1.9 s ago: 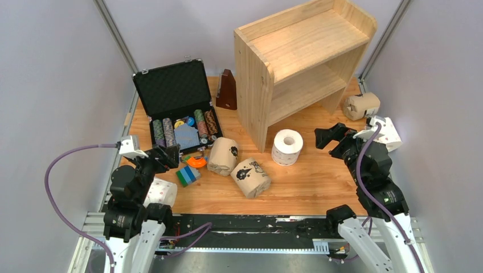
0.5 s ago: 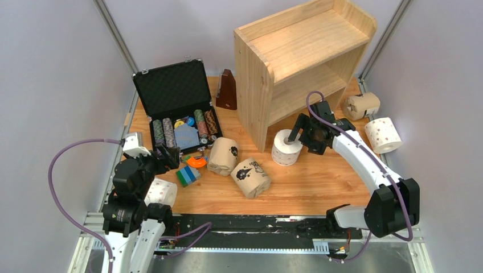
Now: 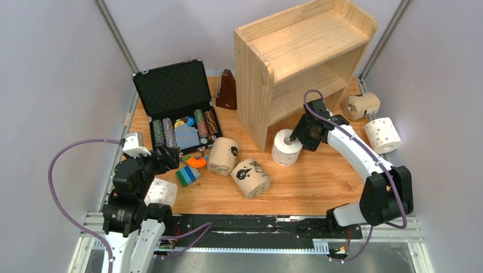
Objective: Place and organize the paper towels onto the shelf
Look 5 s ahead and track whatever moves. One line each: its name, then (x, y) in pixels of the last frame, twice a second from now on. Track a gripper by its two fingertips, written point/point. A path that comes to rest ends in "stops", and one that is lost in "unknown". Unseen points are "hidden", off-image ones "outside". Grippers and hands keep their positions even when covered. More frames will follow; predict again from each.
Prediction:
white dotted paper roll: (287, 147) (293, 143) (323, 105) (340, 80) (337, 73) (335, 70) (330, 71) stops
robot's right gripper: (292, 140)/(303, 147) (301, 138)/(307, 142) (334, 104)/(341, 109) (352, 80)/(358, 86) (349, 68)/(354, 74) (348, 66)/(352, 72) (347, 59)/(355, 73) (359, 65)/(373, 84) (370, 119)/(383, 141) (382, 129)/(392, 150) (384, 129)/(392, 150)

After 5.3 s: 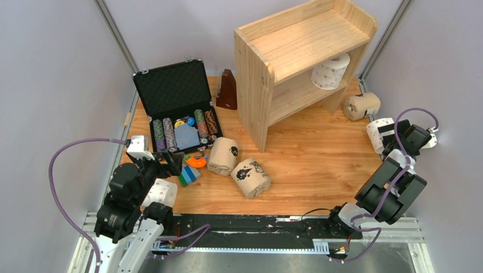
white dotted paper roll: (385, 135) (380, 134) (376, 133) (376, 132) (376, 131) (376, 131) (376, 131) (372, 132) (341, 138) (319, 162) (314, 155)
robot's right gripper: (383, 128)/(389, 147) (369, 123)/(376, 138) (361, 123)/(369, 140) (364, 130)/(370, 148) (368, 124)/(374, 141) (368, 124)/(373, 139) (369, 128)/(372, 135) (367, 129)/(370, 135) (331, 134)/(337, 139) (312, 158)/(322, 162) (319, 136)/(337, 145)

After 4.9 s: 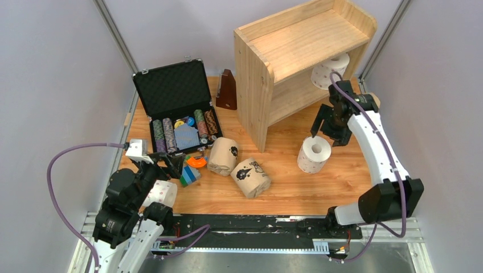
white dotted paper roll: (314, 155) (315, 155) (316, 155) (329, 107) (321, 95) (315, 89) (311, 87) (308, 86) stops
robot's left gripper: (162, 152)/(184, 154) (162, 153)/(183, 154) (162, 153)/(183, 154) (162, 153)/(183, 154) (162, 153)/(183, 154) (161, 152)/(183, 154) (161, 152)/(183, 153) (161, 152)/(182, 153) (161, 152)/(183, 153) (157, 163)/(178, 154) (148, 187)/(165, 169)
robot's right gripper: (315, 137)/(333, 144) (317, 148)/(331, 156) (325, 153)/(330, 156) (340, 109)/(346, 113) (333, 91)/(339, 95) (326, 87)/(332, 91) (320, 80)/(327, 86) (318, 76)/(327, 86) (321, 94)/(334, 104) (301, 128)/(313, 134) (294, 133)/(309, 139)

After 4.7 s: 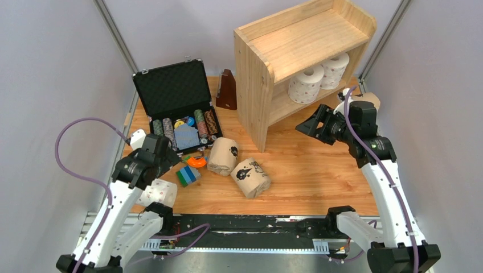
white dotted paper roll: (158, 194) (158, 194) (158, 193) (159, 188) (161, 174) (173, 147) (207, 144) (223, 148) (232, 153) (242, 158) (263, 152)
robot's left gripper: (153, 174)/(173, 159) (145, 192)/(160, 172) (144, 201)/(154, 180) (146, 198)/(158, 179) (148, 183)/(159, 168) (158, 147)/(173, 139) (198, 137)/(210, 147) (218, 140)/(225, 160) (225, 144)/(229, 165) (227, 147)/(231, 168) (221, 141)/(228, 168)
robot's right gripper: (297, 127)/(309, 133) (290, 140)/(311, 142) (290, 144)/(312, 143) (290, 145)/(312, 144) (290, 145)/(313, 144) (281, 141)/(301, 137) (266, 133)/(281, 126) (248, 133)/(263, 129) (239, 147)/(252, 144) (248, 149)/(251, 148) (272, 151)/(277, 150)

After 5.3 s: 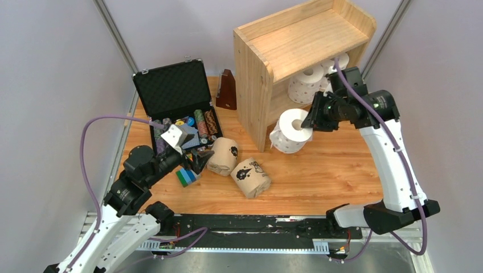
white dotted paper roll: (292, 130) (293, 112) (289, 99) (287, 95) (283, 95) (279, 95) stops
robot's left gripper: (195, 136)/(213, 151) (165, 143)/(188, 147) (164, 145)/(188, 148) (168, 146)/(191, 149) (168, 146)/(191, 149) (169, 146)/(192, 149) (169, 146)/(192, 149) (169, 146)/(192, 149) (176, 149)/(198, 153) (187, 157)/(208, 157) (190, 160)/(210, 159)
robot's right gripper: (303, 127)/(308, 128) (306, 108)/(311, 110) (301, 95)/(306, 98) (296, 90)/(300, 93) (289, 88)/(298, 96) (289, 93)/(294, 99) (282, 89)/(285, 94) (276, 94)/(282, 102) (275, 145)/(286, 150) (259, 179)/(272, 182) (252, 192)/(263, 196)

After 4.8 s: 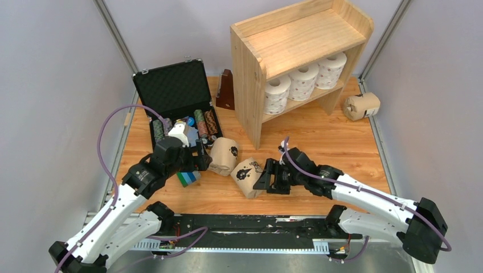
brown wrapped paper roll: (251, 178) (251, 176) (251, 173) (253, 171) (257, 170) (266, 166) (295, 175) stops
robot's left gripper: (190, 159)/(211, 159) (187, 159)/(207, 157) (185, 160)/(205, 158) (186, 160)/(206, 159) (186, 162)/(206, 160) (183, 160)/(204, 159) (170, 153)/(192, 154) (161, 152)/(184, 153) stops
robot's right gripper: (254, 188)/(266, 191) (250, 185)/(260, 190) (260, 165)/(270, 172) (257, 171)/(268, 177) (255, 172)/(261, 174) (266, 163)/(271, 164) (286, 169)/(293, 169) (285, 169)/(293, 169) (275, 161)/(292, 163) (302, 162)/(317, 169) (296, 167)/(308, 172)

